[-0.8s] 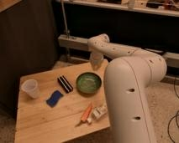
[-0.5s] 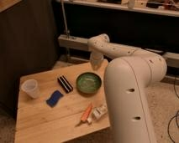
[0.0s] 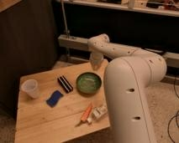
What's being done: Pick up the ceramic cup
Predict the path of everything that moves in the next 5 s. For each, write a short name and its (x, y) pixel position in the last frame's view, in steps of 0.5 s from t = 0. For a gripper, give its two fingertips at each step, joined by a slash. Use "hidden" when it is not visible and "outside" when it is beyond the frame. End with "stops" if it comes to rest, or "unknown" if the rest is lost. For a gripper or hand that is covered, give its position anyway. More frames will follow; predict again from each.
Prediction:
robot's right gripper: (94, 69)/(95, 68) (94, 69)/(95, 68) (94, 69)/(95, 69) (94, 69)/(95, 69) (91, 69)/(92, 68) (74, 72)/(75, 71) (51, 73)/(53, 72) (42, 69)/(45, 68) (35, 78)/(47, 71) (31, 81)/(47, 74) (30, 83)/(45, 76)

